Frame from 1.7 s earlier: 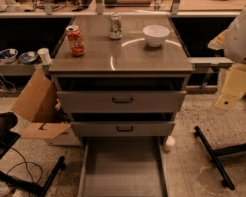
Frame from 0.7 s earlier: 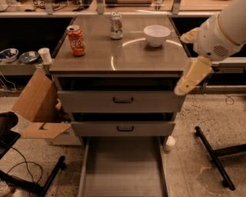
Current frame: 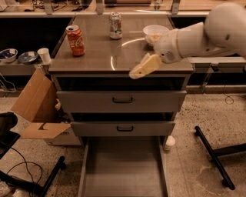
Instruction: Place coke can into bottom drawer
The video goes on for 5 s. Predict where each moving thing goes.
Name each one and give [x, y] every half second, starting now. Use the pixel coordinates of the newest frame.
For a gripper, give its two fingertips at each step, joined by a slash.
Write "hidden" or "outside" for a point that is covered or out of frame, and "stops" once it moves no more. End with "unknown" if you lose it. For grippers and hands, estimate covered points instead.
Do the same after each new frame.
red coke can: [76, 41] [75, 41] [76, 41] [76, 41] [76, 41] [76, 41] [76, 41] [75, 41] [76, 38] [77, 34] [78, 29]
robot gripper: [131, 75]/[146, 37] [123, 70]/[140, 34] [111, 62]/[130, 32] [98, 55]/[117, 29] [83, 51]/[103, 26] [71, 48]/[90, 25] [64, 46]/[78, 27] [66, 42]/[73, 30] [66, 39]/[74, 26] [65, 35]/[75, 20] [65, 31]/[77, 15]

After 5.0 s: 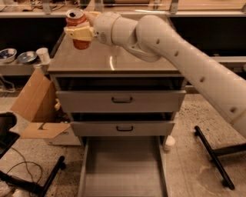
red coke can: [78, 29] [86, 62] [94, 95] [99, 118] [98, 120] [105, 127] [113, 135] [118, 143] [119, 149] [118, 149] [116, 153]
robot gripper: [65, 31]/[77, 15] [74, 64]/[85, 49] [83, 97]/[93, 82] [89, 120]/[98, 106] [88, 122]/[98, 109] [96, 130]/[105, 116] [104, 138]/[112, 124] [109, 147]/[117, 132] [111, 153]/[119, 139] [110, 153]/[117, 139] [109, 157]/[115, 143]

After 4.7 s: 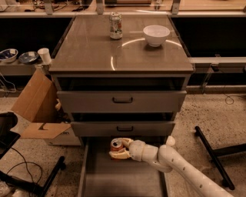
red coke can: [117, 149] [116, 154] [114, 159] [114, 163] [114, 164] [115, 162] [113, 166] stops
robot gripper: [110, 154]/[117, 139] [109, 159]/[114, 145] [108, 165]/[112, 150] [108, 169]/[111, 155] [109, 169]/[113, 155] [109, 166]/[113, 153] [109, 169]/[115, 149] [110, 174]/[117, 146] [112, 176]/[120, 145] [121, 178]/[124, 145] [130, 180]/[128, 145]

